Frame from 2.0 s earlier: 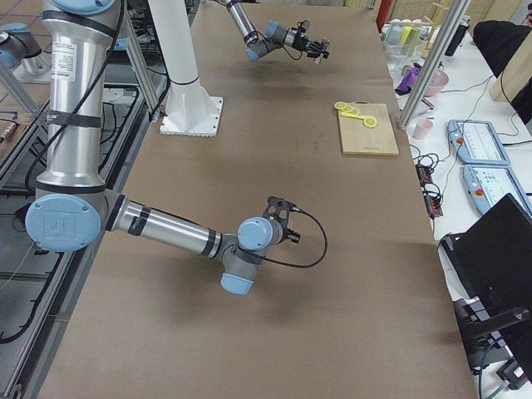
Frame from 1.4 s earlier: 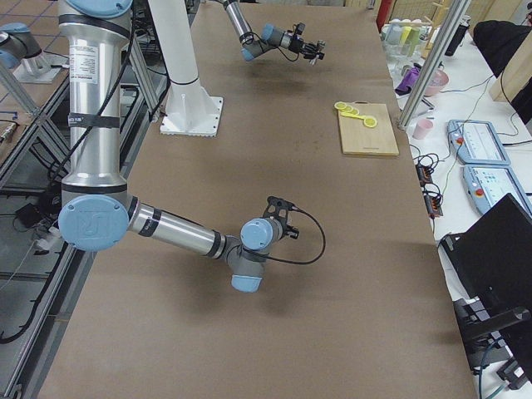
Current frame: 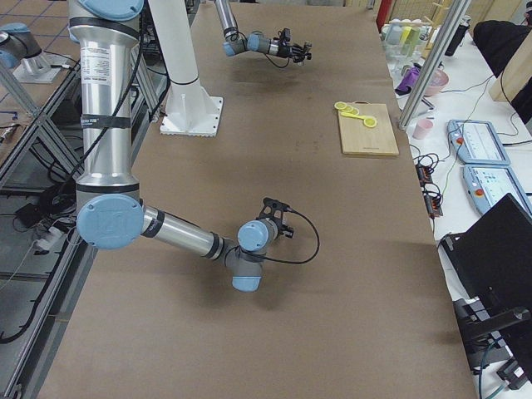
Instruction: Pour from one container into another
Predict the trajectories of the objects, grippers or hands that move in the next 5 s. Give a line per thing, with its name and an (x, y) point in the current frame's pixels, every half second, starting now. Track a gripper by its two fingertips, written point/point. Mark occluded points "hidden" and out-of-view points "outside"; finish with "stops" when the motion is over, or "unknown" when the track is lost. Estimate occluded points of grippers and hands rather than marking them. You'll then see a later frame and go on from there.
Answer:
robot's left gripper: (311, 56)/(311, 58) (308, 58)/(308, 60) (309, 56)/(309, 58) (310, 54)/(310, 56) (310, 56)/(311, 58) (310, 57)/(311, 58) (310, 56)/(311, 58) (309, 55)/(312, 59) (307, 52)/(311, 60) (308, 43)/(312, 51) (307, 37)/(310, 46)
robot's right gripper: (276, 223)/(287, 227) (275, 223)/(287, 227) (272, 223)/(287, 228) (267, 220)/(289, 227) (263, 223)/(285, 230) (262, 231)/(285, 240) (265, 247)/(286, 263) (275, 259)/(291, 282) (284, 258)/(293, 285) (278, 242)/(281, 269) (270, 244)/(271, 271)

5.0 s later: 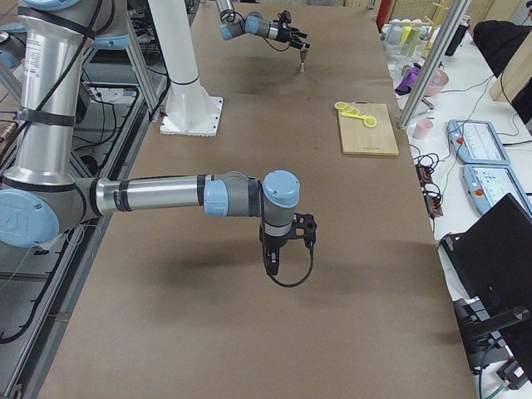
robot's left gripper: (307, 37)/(310, 46) (318, 41)/(315, 52) (332, 35)/(325, 47) (333, 25)/(325, 34) (327, 7)/(321, 14) outside/(303, 0) outside outside stops

